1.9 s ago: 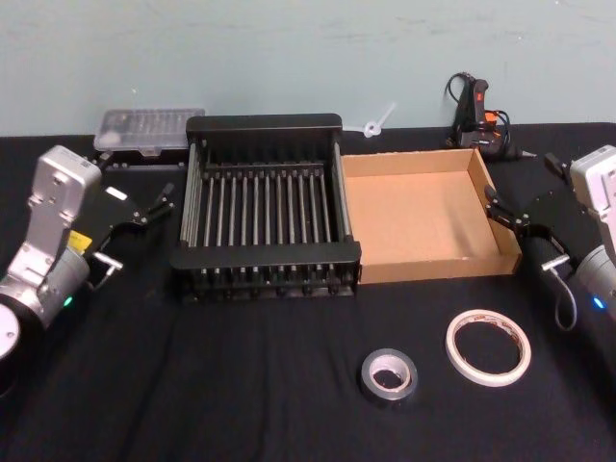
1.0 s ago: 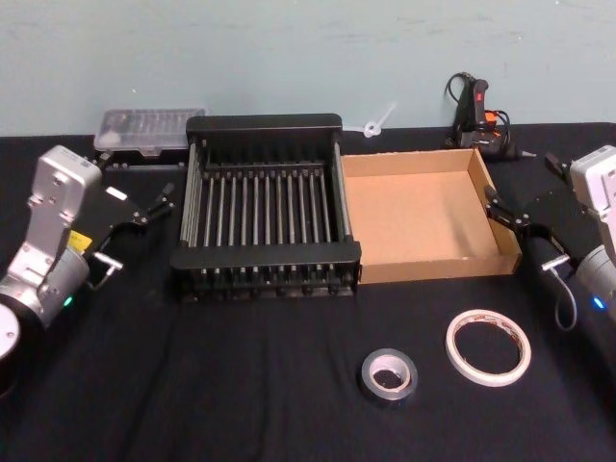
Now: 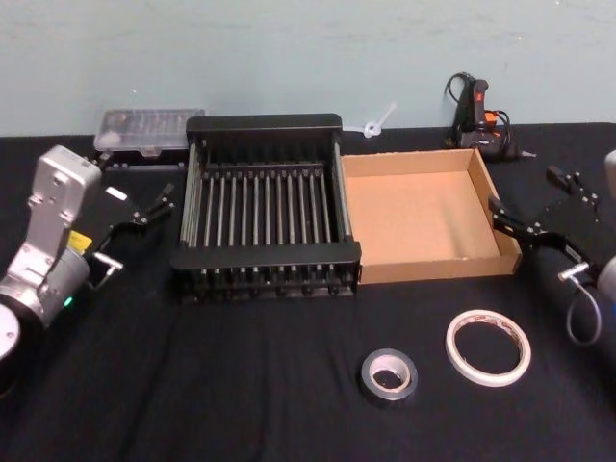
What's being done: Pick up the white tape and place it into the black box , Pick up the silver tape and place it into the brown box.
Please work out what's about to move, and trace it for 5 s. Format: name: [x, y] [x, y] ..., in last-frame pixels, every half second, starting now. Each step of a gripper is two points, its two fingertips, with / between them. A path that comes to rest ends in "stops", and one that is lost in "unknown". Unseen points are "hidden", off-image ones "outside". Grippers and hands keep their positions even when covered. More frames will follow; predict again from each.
robot's right gripper: [492, 196]/[546, 171] [495, 234]/[546, 205] [494, 281]/[542, 252] [485, 315]/[530, 287] [481, 328]/[525, 300] [480, 331]/[524, 303] [480, 334]/[524, 307] [480, 335]/[524, 309] [481, 335]/[524, 309] [488, 329]/[515, 313] [502, 324]/[508, 320]

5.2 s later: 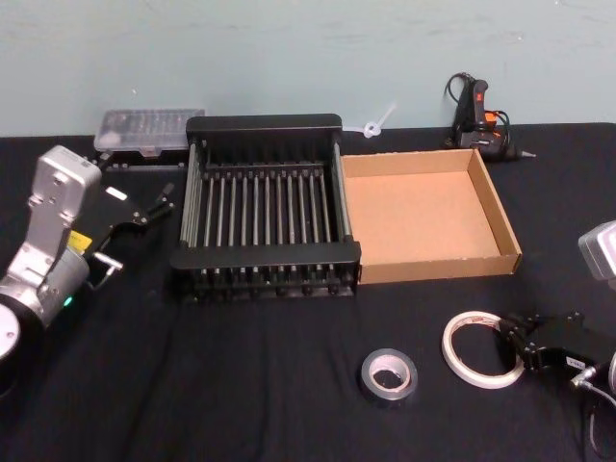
white tape roll: [483, 350] [482, 347] [472, 313] [448, 260] [417, 214] [380, 189] [340, 181] [304, 183] [290, 186] [290, 195] [293, 223]
robot's right gripper: [503, 323]/[507, 321] [503, 323]/[507, 321] [495, 292]/[500, 289] [471, 232]/[476, 230] [439, 187]/[443, 185] [400, 160]/[405, 157] [361, 154]/[365, 151] [316, 156]/[320, 153] [305, 157]/[309, 154] [302, 159]/[310, 151] [292, 166]/[317, 144]

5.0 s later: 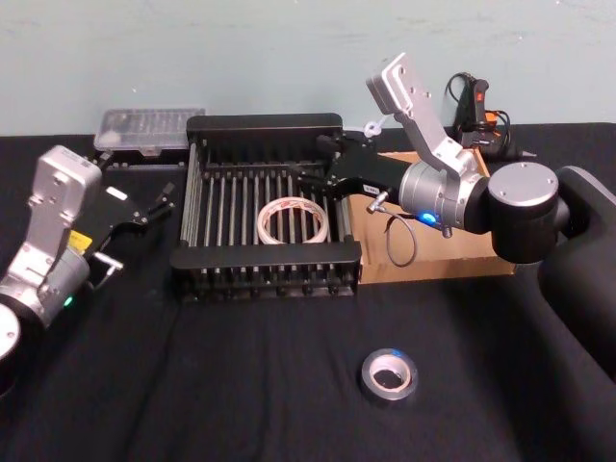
robot's right gripper: [292, 166]/[317, 144] [287, 172]/[324, 139] [299, 168]/[338, 135] [348, 192]/[388, 157] [383, 241]/[423, 203] [388, 290]/[427, 254] [391, 332]/[427, 295] [390, 361]/[423, 321] [388, 372]/[419, 329] [386, 374]/[417, 332] [384, 378]/[414, 335]

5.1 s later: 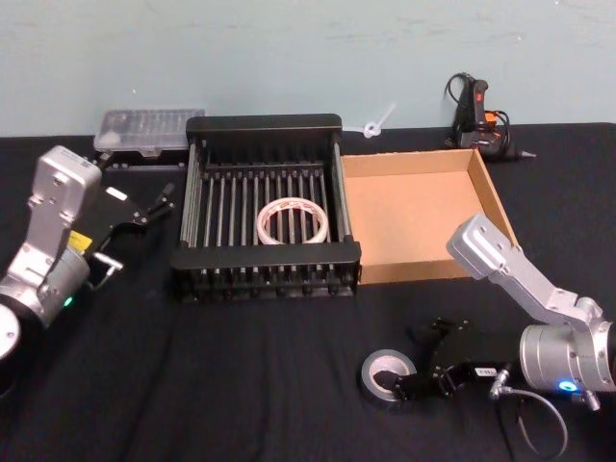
silver tape roll: [389, 378] [389, 378] [390, 378] [392, 378] [394, 377] [397, 376] [398, 367] [415, 296] [430, 230] [431, 207] [427, 201]
robot's right gripper: [384, 379]/[414, 336] [384, 379]/[415, 337] [385, 379]/[415, 337] [387, 375]/[412, 341] [396, 365]/[406, 350] [399, 361]/[405, 353] [400, 354]/[406, 346] [419, 276]/[426, 270] [438, 214]/[446, 209] [439, 188]/[447, 183] [434, 189]/[442, 184]

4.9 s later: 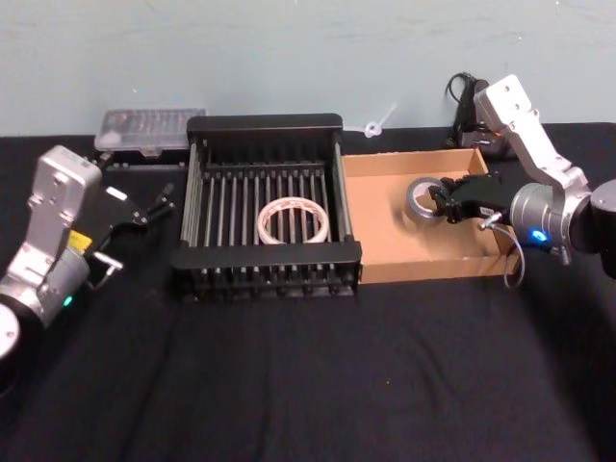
robot's right gripper: [434, 189]/[442, 185] [434, 189]/[442, 184] [423, 194]/[450, 178] [417, 199]/[459, 175] [421, 191]/[464, 167] [451, 156]/[505, 131] [470, 174]/[527, 154] stops

